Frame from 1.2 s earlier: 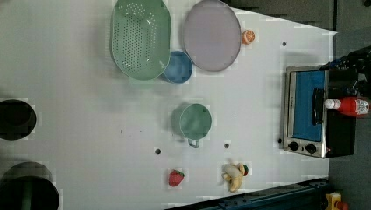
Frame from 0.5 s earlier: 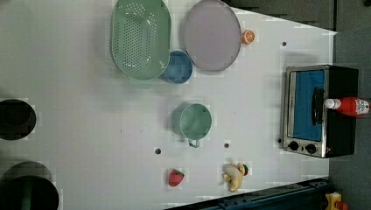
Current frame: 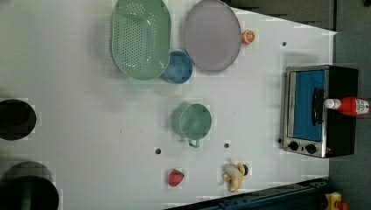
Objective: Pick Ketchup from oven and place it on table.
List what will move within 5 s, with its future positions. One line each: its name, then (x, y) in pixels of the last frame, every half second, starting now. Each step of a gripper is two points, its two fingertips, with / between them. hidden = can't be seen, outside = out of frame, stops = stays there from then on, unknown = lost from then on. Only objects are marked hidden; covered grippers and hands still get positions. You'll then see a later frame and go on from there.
red ketchup bottle: (351, 106) (351, 106) (351, 106) (351, 106) (350, 104) (351, 101) (360, 104) hidden hidden hidden (277, 90)
black robot gripper: outside outside outside outside (357, 91)/(357, 119) (357, 93)/(353, 115) outside outside outside outside (270, 79)/(280, 98)

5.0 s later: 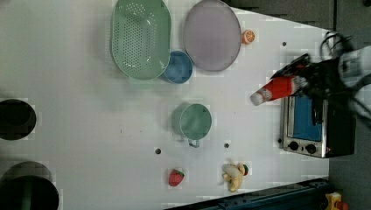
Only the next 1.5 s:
red ketchup bottle: (279, 89) (260, 104) (248, 108) (242, 111)
black robot gripper: (271, 77)/(282, 97) (255, 93)/(264, 111) (247, 95)/(258, 113) (246, 94)/(259, 114)

